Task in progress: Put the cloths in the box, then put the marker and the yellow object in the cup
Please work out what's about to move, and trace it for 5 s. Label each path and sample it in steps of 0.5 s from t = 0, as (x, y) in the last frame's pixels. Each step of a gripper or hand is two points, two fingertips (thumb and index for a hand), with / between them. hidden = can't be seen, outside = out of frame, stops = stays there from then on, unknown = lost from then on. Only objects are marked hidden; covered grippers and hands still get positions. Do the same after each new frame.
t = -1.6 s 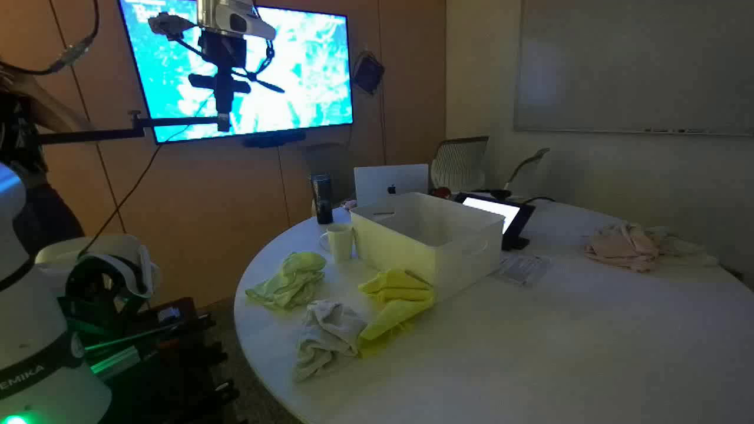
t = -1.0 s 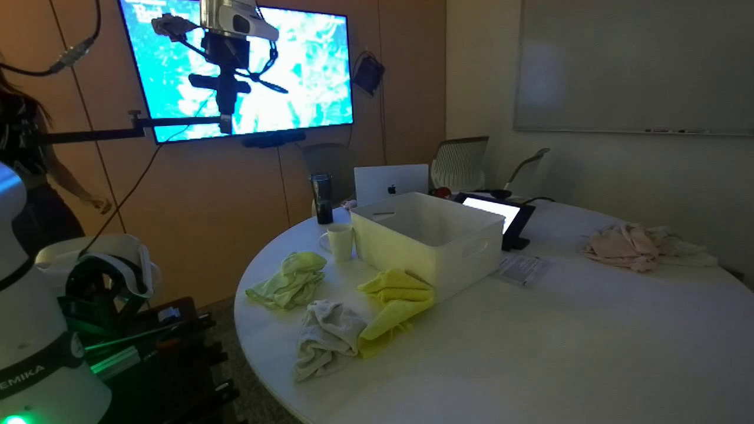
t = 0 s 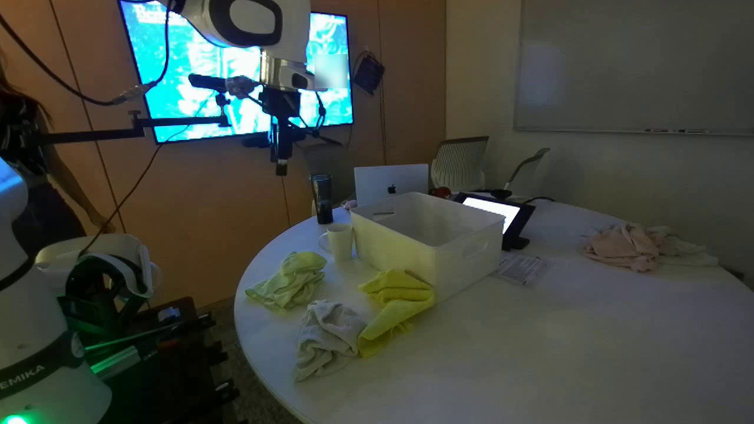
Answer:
hand on the right: (113, 225)/(108, 233) (113, 225)/(108, 233) (112, 224)/(108, 232) (111, 223)/(107, 232) (106, 221)/(100, 231) (100, 220)/(93, 229) stops
gripper: (283, 175)/(276, 164) (311, 200)/(303, 187) (326, 229)/(319, 214) (338, 248)/(329, 232) (347, 262)/(336, 245) (352, 280)/(340, 263) (363, 285)/(349, 270) (371, 287)/(358, 271) (375, 295)/(363, 279) (377, 298)/(368, 285) (373, 295)/(372, 292)

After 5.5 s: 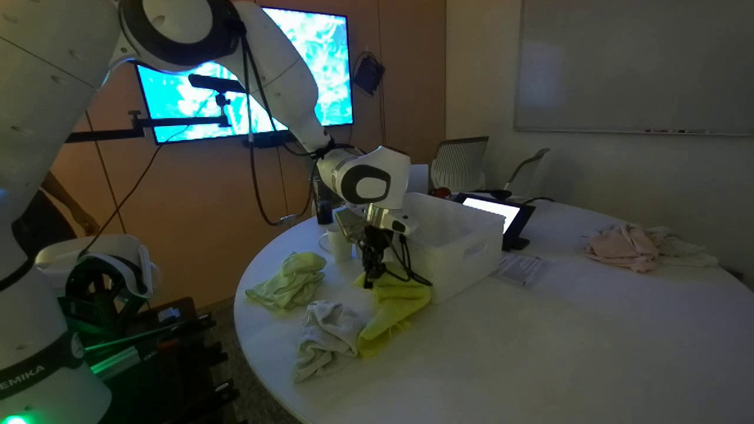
yellow cloth: (392, 306) (379, 285) (352, 245) (336, 200) (352, 174) (368, 149) (386, 141) (399, 152) (412, 166) (420, 189) (423, 216)
black and white marker: hidden hidden hidden (349, 295) (355, 298) (361, 301) (361, 306) stops
hand on the left: outside outside outside outside outside (75, 47)/(93, 49) (86, 61)/(103, 64) (97, 82)/(113, 86) (102, 92)/(117, 95) outside outside
gripper: (368, 289)/(368, 287) (352, 254)/(351, 253) (329, 192)/(329, 191) (302, 132)/(301, 132) (306, 104)/(305, 104) (341, 78)/(340, 79) (370, 80)/(369, 81) (386, 99)/(385, 99) (401, 118)/(400, 119) (413, 126)/(411, 127) (421, 130)/(410, 131)

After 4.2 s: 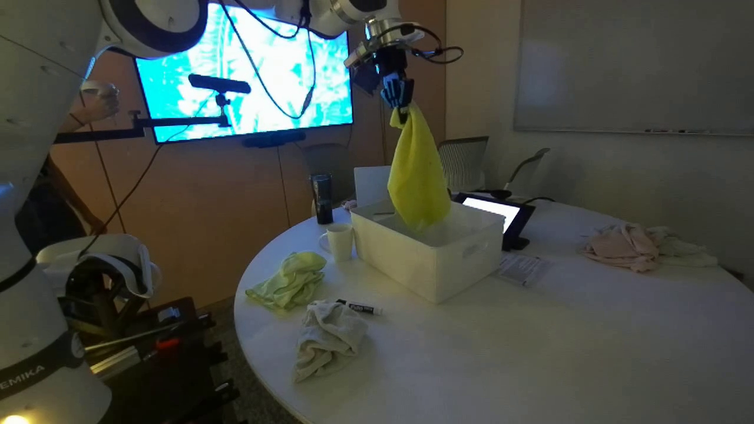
yellow cloth: (418, 172) (421, 200) (424, 227) (426, 250) stops
gripper: (406, 123)/(405, 123) (416, 128)/(412, 129) (419, 132)/(405, 133) (392, 155)/(376, 153) (358, 178)/(345, 171) (329, 209)/(323, 196) (322, 246)/(324, 228) (321, 262)/(328, 242) (315, 274)/(324, 252) (318, 282)/(327, 259) (325, 295)/(335, 272)

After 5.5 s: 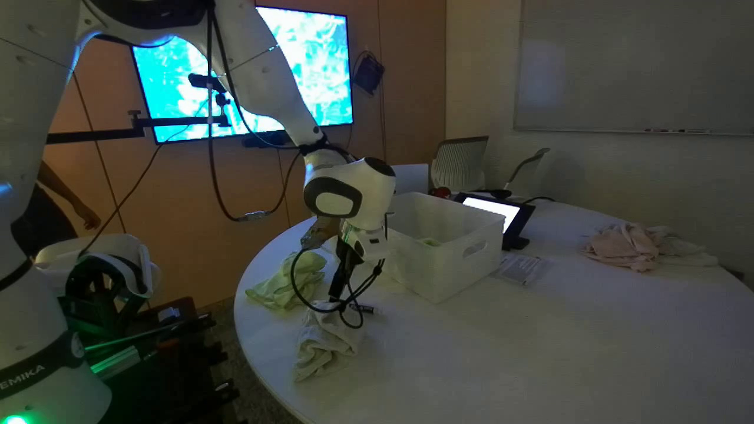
black and white marker: (360, 307) (360, 307) (360, 307) (360, 307) (360, 307) (360, 307) (360, 307) (360, 307) (360, 307) (359, 307) (355, 290)
gripper: (334, 303)/(344, 280) (337, 297)/(352, 279) (337, 301)/(355, 285) (337, 309)/(358, 294) (344, 312)/(366, 297) (353, 316)/(375, 301) (356, 318)/(378, 302) (361, 316)/(376, 304) (361, 315)/(373, 306) (362, 314)/(367, 310) (357, 315)/(362, 311)

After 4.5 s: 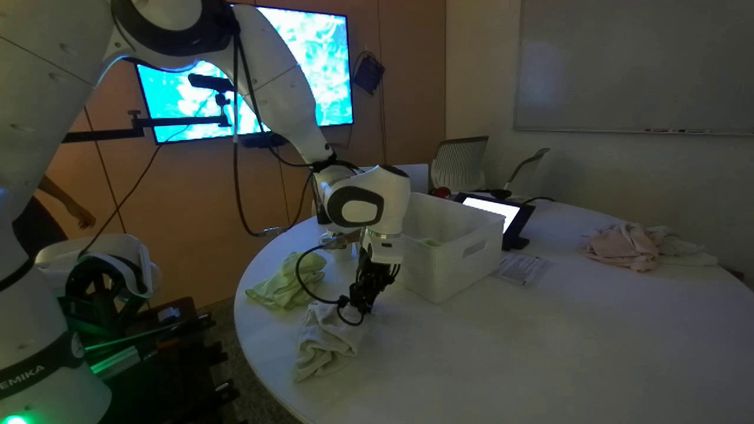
black and white marker: (359, 307) (354, 289) (350, 271) (348, 249) (352, 217) (356, 191) (354, 185) (344, 185) (338, 196) (339, 204) (340, 204)
hand on the right: (95, 219)/(87, 228) (96, 222)/(88, 231) (96, 225)/(90, 234) (97, 227)/(91, 236) (99, 227)/(93, 236) (101, 227)/(95, 236) (102, 226)/(96, 236) (93, 229)/(86, 238) (84, 230)/(77, 239) stops
gripper: (362, 314)/(367, 310) (356, 315)/(361, 311) (351, 293)/(356, 290) (352, 251)/(358, 249) (358, 215)/(362, 213) (365, 193)/(368, 192) (365, 187)/(367, 186) (351, 184)/(351, 183) (345, 199)/(343, 197) (347, 206)/(345, 205) (349, 200)/(346, 198)

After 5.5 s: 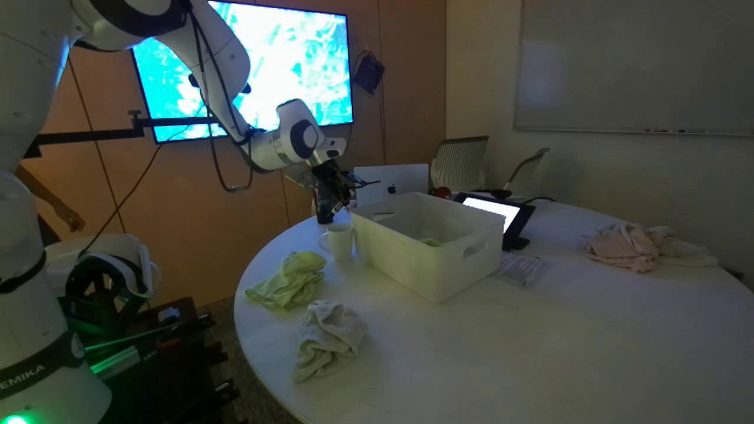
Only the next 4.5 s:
black and white marker: (341, 205) (343, 206) (342, 206) (341, 208) (341, 210) (341, 214) (340, 229) (340, 237) stops
gripper: (347, 205)/(343, 203) (350, 206)/(346, 204) (348, 206)/(344, 204) (347, 206)/(343, 205) (348, 207)/(344, 205) (349, 210)/(345, 208) (350, 214)/(346, 212) (353, 214)/(340, 209) (339, 220)/(320, 217) (316, 221)/(294, 217)

